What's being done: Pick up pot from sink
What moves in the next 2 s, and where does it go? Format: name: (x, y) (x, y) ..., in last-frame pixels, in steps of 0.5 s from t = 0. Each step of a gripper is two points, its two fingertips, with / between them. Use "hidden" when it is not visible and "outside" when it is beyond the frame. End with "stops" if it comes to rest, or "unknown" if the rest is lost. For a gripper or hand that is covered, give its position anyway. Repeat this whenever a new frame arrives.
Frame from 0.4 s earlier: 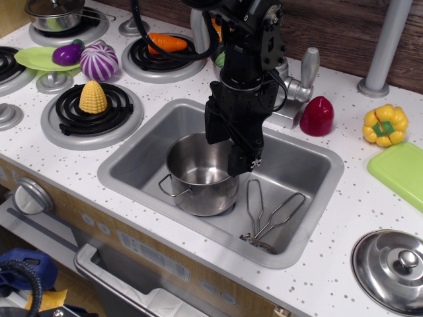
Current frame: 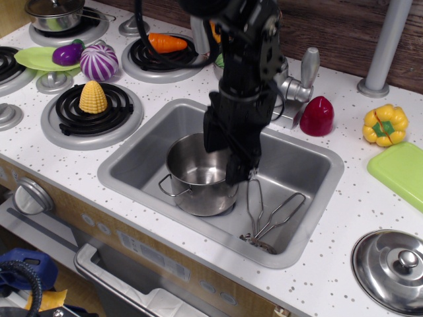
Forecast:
steel pot with two handles: (204, 173) (204, 173) (204, 173) (189, 171) (196, 136)
black robot gripper: (212, 149)/(232, 182) (201, 166)/(219, 198) (198, 188)/(210, 216) (199, 201)/(205, 209) (212, 164)/(216, 169)

